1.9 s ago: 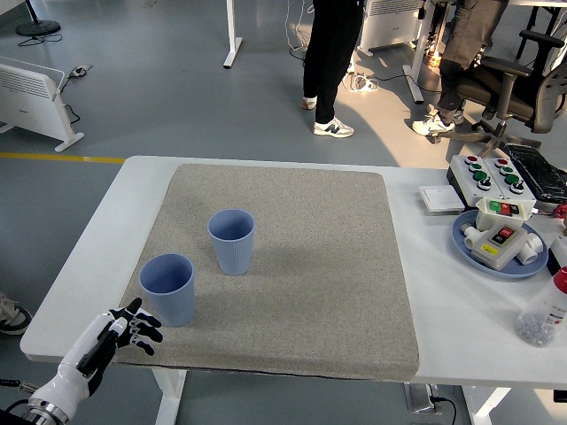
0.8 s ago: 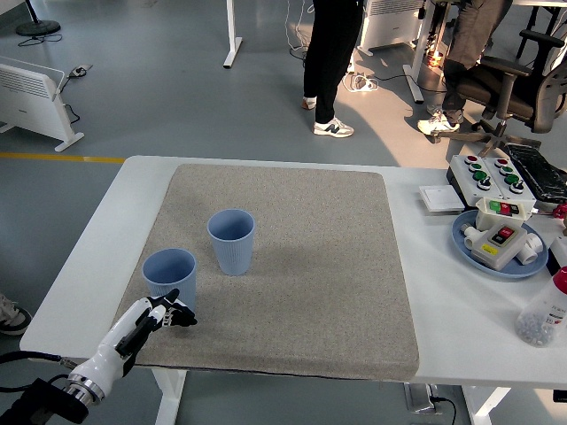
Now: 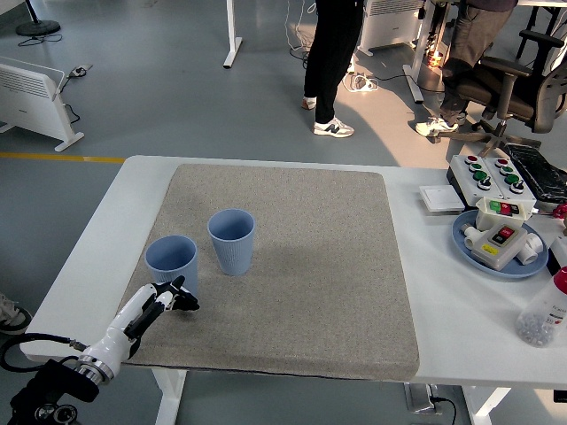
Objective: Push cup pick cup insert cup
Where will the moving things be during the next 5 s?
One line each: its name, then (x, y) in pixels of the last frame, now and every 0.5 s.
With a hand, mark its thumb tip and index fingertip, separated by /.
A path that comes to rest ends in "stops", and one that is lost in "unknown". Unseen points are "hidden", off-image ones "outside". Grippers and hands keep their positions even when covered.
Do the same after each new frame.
blue ribbed plastic cup: (174, 270) (175, 259) (177, 250) (181, 236) (183, 231) stops
white and black robot hand: (183, 278)/(196, 300) (184, 267)/(198, 289) (187, 257)/(198, 278) (189, 240)/(199, 260) (193, 233)/(203, 253) (193, 230)/(203, 250) (178, 216)/(190, 234) (220, 189)/(216, 185) (258, 244)/(272, 193) (245, 259)/(273, 205) (228, 254)/(262, 209)

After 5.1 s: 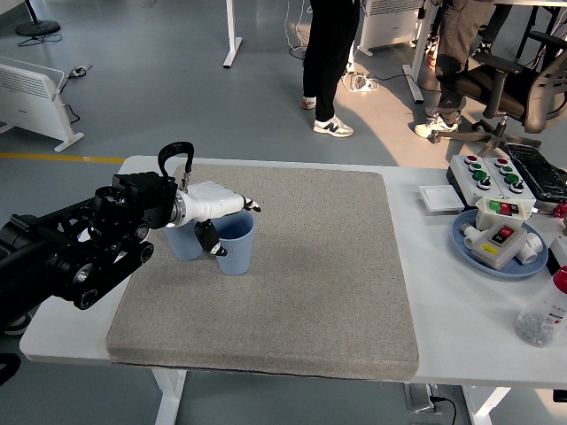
blue ribbed plastic cup: (232, 241) (233, 243) (238, 238) (224, 196) (190, 166) (175, 171) (175, 186) (179, 195) (179, 197) (182, 220) (182, 220)
white and black robot hand: (225, 253)/(260, 210) (226, 255)/(256, 218) (231, 251)/(262, 212) (217, 209)/(248, 168) (184, 177)/(213, 135) (170, 182)/(196, 139) (171, 196)/(197, 154) (175, 205)/(199, 163) (179, 207)/(197, 164) (181, 217)/(198, 158) (203, 132)/(187, 100)

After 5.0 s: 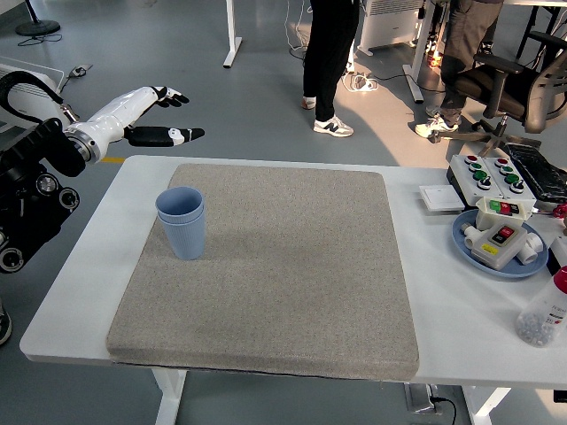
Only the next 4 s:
white and black robot hand: (203, 132)/(187, 100) (107, 102)/(117, 116) (61, 176)/(99, 177) (55, 198)/(91, 196) (61, 204)/(96, 201) (58, 207)/(93, 203) stops

